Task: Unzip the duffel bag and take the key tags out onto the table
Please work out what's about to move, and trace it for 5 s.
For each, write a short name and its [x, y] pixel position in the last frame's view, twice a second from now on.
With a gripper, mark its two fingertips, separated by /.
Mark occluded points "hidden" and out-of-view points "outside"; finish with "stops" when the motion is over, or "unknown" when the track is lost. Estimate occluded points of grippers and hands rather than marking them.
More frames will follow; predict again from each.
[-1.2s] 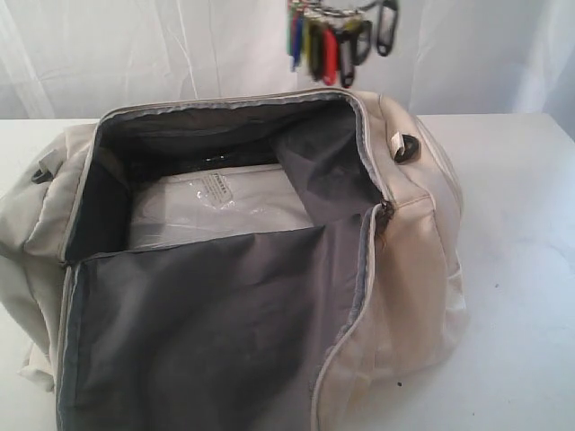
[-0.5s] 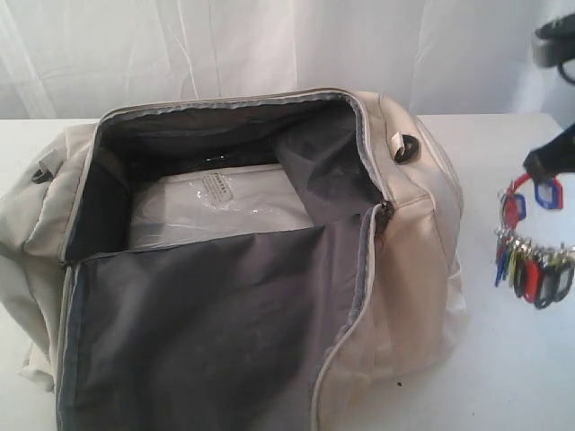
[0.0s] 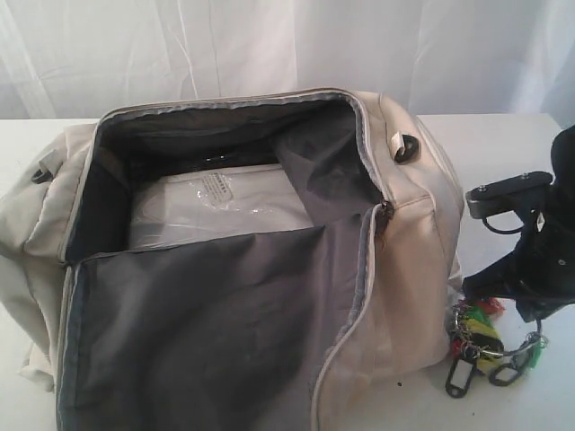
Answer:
ring of colorful key tags: [497, 343] [509, 345] stops
robot's right gripper: [527, 313]/[534, 311] [548, 159]/[558, 157] outside outside stops

